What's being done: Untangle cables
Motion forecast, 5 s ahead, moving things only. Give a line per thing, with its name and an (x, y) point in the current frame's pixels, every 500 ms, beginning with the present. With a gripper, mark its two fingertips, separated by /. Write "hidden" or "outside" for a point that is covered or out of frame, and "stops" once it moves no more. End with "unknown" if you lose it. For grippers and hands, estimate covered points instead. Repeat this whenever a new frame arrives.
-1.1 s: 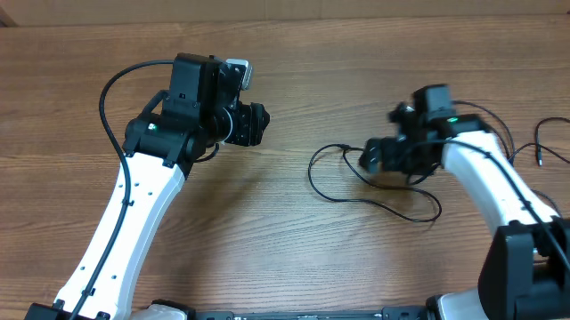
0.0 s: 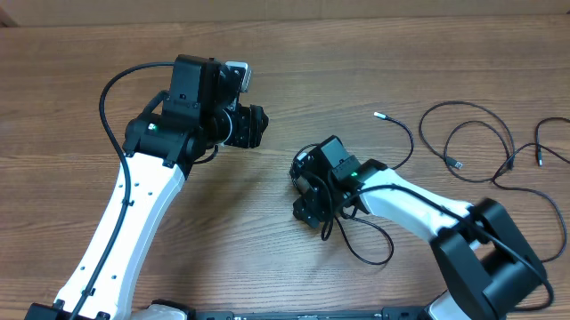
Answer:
thin black cable with silver plug: (354, 188) (351, 188) (347, 187) (349, 184) (390, 167) (455, 117) (466, 146) stops
robot's left gripper: (240, 117)/(266, 121) (240, 118)/(266, 122) (240, 118)/(266, 122) (240, 118)/(266, 122) (239, 118)/(266, 122) (239, 118)/(266, 122) (234, 115)/(267, 120) (168, 137)/(215, 126) (151, 190)/(200, 177) (151, 190)/(200, 181) (149, 209)/(199, 200)
robot's right gripper: (298, 213)/(319, 192) (299, 193)/(313, 181) (296, 194)/(304, 188) (303, 193)/(303, 193) (366, 143)/(366, 143) (535, 79)/(535, 79) (488, 72)/(526, 96) (370, 124)/(410, 126) (379, 152)/(423, 157) (410, 167)/(460, 171) (417, 173)/(468, 177)

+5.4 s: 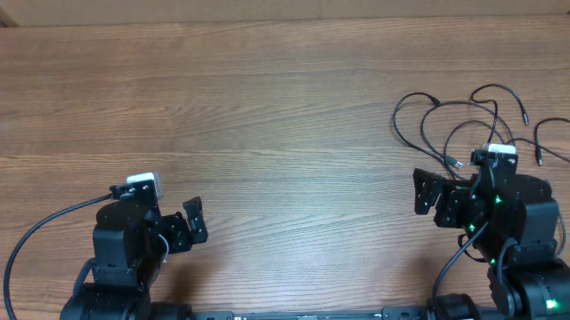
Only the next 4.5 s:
robot's left gripper: (149, 209)/(199, 200) (149, 210)/(199, 201) (149, 210)/(199, 201) (149, 210)/(199, 201) (149, 210)/(199, 201) (149, 210)/(199, 201) (156, 199)/(203, 195) (160, 184)/(208, 186) stops
robot's right gripper: (418, 174)/(469, 178) (426, 167)/(477, 166) (419, 172)/(467, 168) (403, 181)/(449, 176) stops

